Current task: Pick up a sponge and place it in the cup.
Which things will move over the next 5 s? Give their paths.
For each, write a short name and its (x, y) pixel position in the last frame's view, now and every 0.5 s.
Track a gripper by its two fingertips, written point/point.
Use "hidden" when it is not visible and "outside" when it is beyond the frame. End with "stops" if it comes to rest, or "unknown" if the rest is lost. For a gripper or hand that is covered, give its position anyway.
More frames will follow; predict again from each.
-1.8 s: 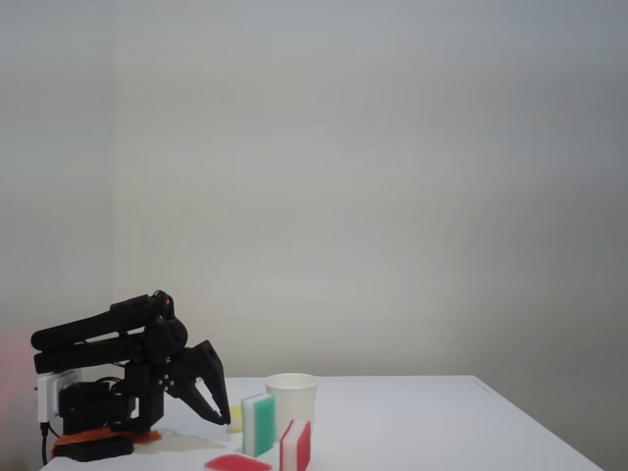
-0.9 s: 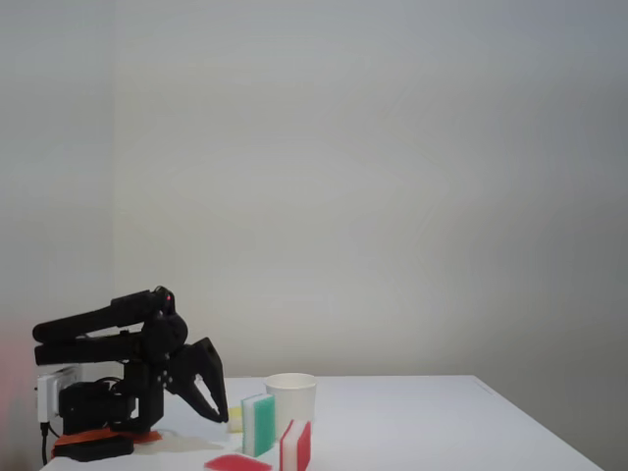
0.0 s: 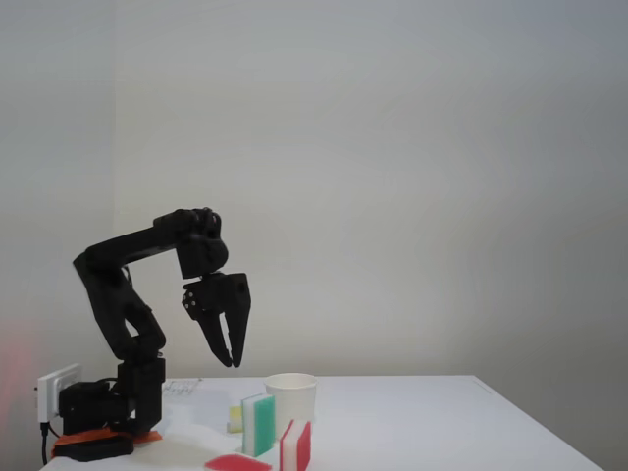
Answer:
red and white sponge: (295, 447) (295, 447) (295, 447) (295, 447) (295, 447) (306, 449) (302, 435) (295, 390) (310, 335) (297, 333) (293, 343)
black robot gripper: (230, 365)/(237, 366) (266, 384)/(273, 384) (293, 398)/(303, 396) (283, 417)/(310, 410) (278, 444)/(314, 434) (295, 453)/(322, 452) (293, 437)/(314, 440) (287, 392)/(305, 395) (301, 333)/(320, 336) (287, 331)/(307, 331) (282, 343)/(303, 342)

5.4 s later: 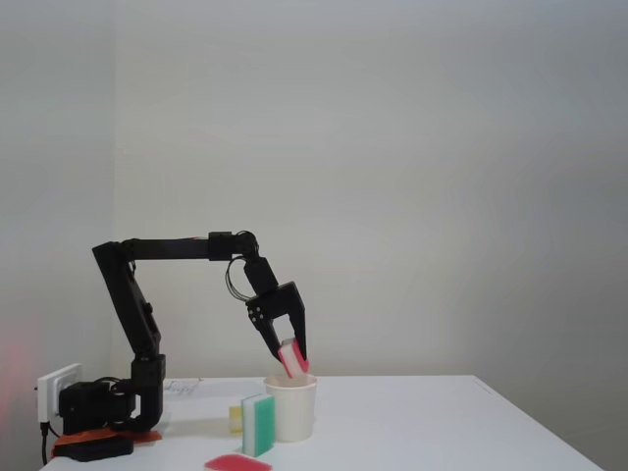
black robot gripper: (282, 361)/(304, 359) (281, 357)/(305, 351) (279, 351)/(305, 341) (277, 338)/(295, 330) (263, 342)/(269, 341) (240, 389)/(246, 387) (229, 413)/(235, 412) (224, 423)/(230, 422) stops

